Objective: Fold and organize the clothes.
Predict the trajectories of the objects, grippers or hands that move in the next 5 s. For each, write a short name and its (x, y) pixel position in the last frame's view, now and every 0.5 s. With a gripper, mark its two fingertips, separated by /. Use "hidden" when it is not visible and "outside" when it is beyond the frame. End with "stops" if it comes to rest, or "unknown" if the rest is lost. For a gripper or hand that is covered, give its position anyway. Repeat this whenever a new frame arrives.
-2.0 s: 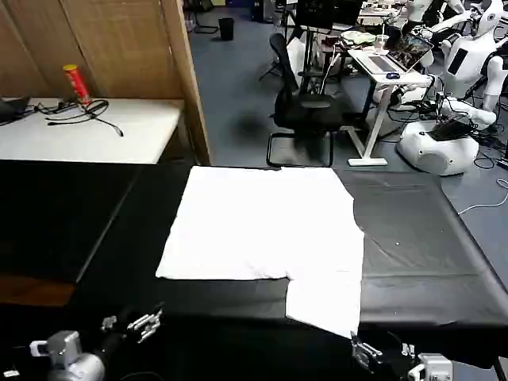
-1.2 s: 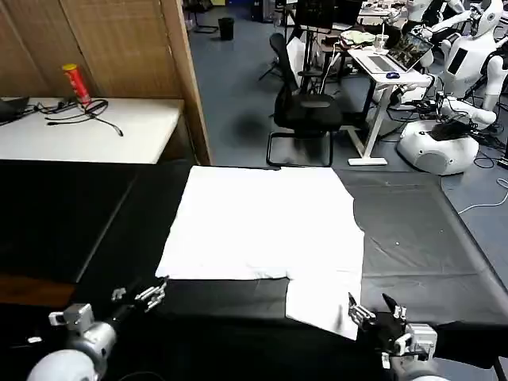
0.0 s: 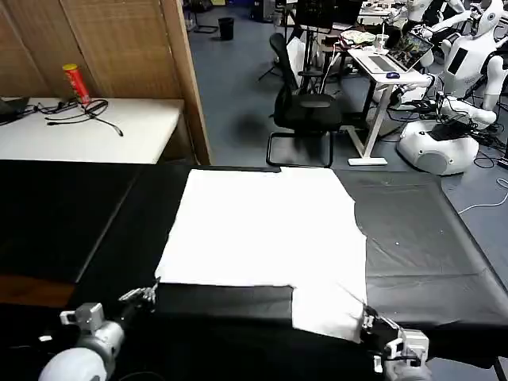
white T-shirt: (274, 239) (273, 253) (273, 239) (271, 228) (271, 223) (271, 224) (271, 224) (270, 232) (267, 244) (264, 253) (264, 253)
robot's left gripper: (162, 279)/(162, 279) (153, 290)/(153, 290) (162, 255)/(162, 255) (169, 240)/(169, 240) (155, 234)/(180, 232) (153, 246)/(178, 244) (165, 257)/(165, 257) (164, 268)/(164, 268) (139, 298)/(168, 295) (126, 286)/(158, 285) (142, 218)/(168, 215)
robot's right gripper: (374, 310)/(374, 310) (368, 281)/(368, 281) (365, 239)/(365, 239) (361, 228)/(361, 228) (352, 238)/(378, 237) (357, 265)/(375, 264) (364, 267)/(365, 267) (376, 289)/(376, 289) (358, 297)/(388, 293) (352, 263)/(382, 260) (348, 196)/(374, 195)

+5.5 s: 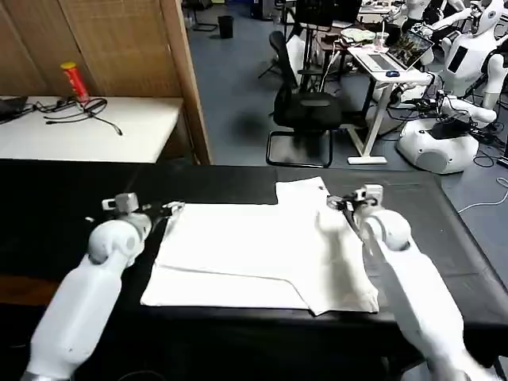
white T-shirt: (264, 253) (264, 253) (264, 253) (264, 251) (262, 253) (261, 259) (261, 264) (261, 269) stops
robot's left gripper: (166, 202)/(189, 199) (171, 203)/(191, 201) (183, 208)/(183, 208) (179, 203)/(179, 203) (170, 203)/(170, 203) (161, 225)/(161, 225) (159, 243)/(159, 243) (146, 261)/(173, 267) (141, 242)/(168, 245) (152, 242)/(175, 240) (166, 246)/(166, 246)
robot's right gripper: (324, 187)/(346, 186) (320, 190)/(339, 189) (324, 192)/(325, 192) (330, 180)/(330, 180) (343, 191)/(343, 191) (350, 216)/(350, 216) (350, 247)/(350, 247) (335, 257)/(360, 248) (337, 233)/(362, 227) (331, 224)/(351, 223) (341, 225)/(342, 224)

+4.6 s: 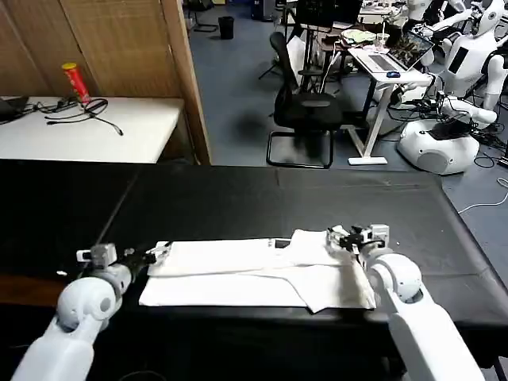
white T-shirt: (261, 271) (262, 271) (267, 264) (267, 264) (267, 264) (268, 264) (245, 262) (195, 256) (218, 256) (225, 257) (232, 259)
robot's left gripper: (157, 243)/(171, 241) (168, 244)/(168, 244) (169, 230)/(192, 229) (155, 224)/(180, 224) (161, 246)/(178, 245) (177, 258)/(177, 258) (156, 247)/(156, 247) (108, 233)/(108, 233) (193, 236)/(193, 236) (243, 239)/(243, 239) (242, 241)/(267, 244)
robot's right gripper: (331, 225)/(350, 224) (344, 222)/(345, 222) (334, 224)/(358, 225) (344, 219)/(370, 219) (352, 217)/(380, 217) (350, 208)/(379, 207) (355, 205)/(385, 205) (354, 209)/(383, 209) (359, 215)/(390, 217) (356, 218)/(386, 220) (353, 221)/(383, 222)

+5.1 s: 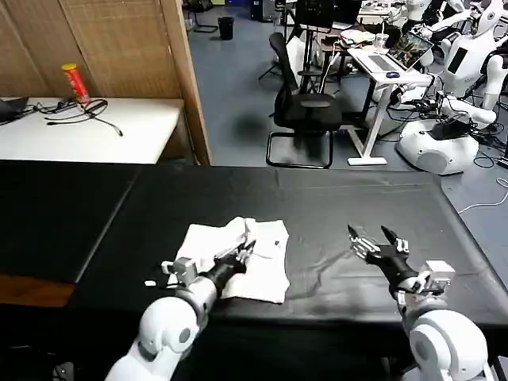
white T-shirt: (233, 259) (233, 259) (233, 259) (237, 259) (240, 260) (240, 260) (235, 258) (191, 246) (136, 225) (145, 229) (162, 247)
robot's left gripper: (244, 241)/(268, 243) (247, 230)/(270, 231) (188, 223)/(214, 229) (172, 233)/(199, 238) (173, 237)/(198, 239) (184, 245)/(203, 240) (198, 249)/(198, 249) (169, 230)/(169, 230) (94, 187)/(94, 187) (173, 227)/(201, 237) (205, 220)/(233, 233)
robot's right gripper: (351, 221)/(381, 221) (316, 231)/(342, 228) (264, 239)/(280, 234) (271, 241)/(273, 241) (273, 242)/(297, 237) (285, 233)/(311, 228) (287, 228)/(314, 224) (295, 227)/(321, 224) (294, 229)/(321, 227) (290, 237)/(316, 235) (252, 254)/(276, 252)

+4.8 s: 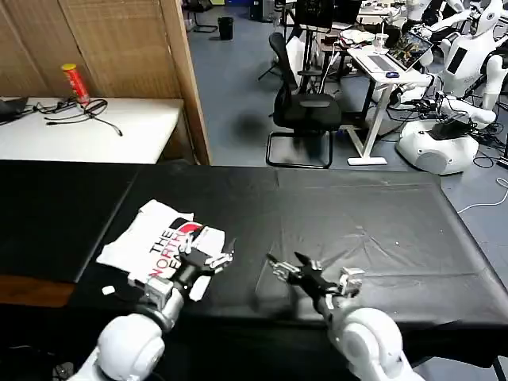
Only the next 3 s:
white T-shirt: (162, 247) (162, 247) (181, 245) (212, 242) (237, 240) stops
robot's left gripper: (212, 231)/(240, 244) (196, 221)/(224, 234) (186, 225)/(214, 237) (175, 226)/(204, 236) (173, 232)/(201, 241) (171, 240)/(200, 246) (160, 267)/(190, 270)
robot's right gripper: (273, 249)/(298, 247) (224, 255)/(244, 254) (215, 245)/(222, 246) (244, 232)/(246, 232) (280, 227)/(302, 222) (304, 228)/(329, 218) (324, 256)/(355, 248)

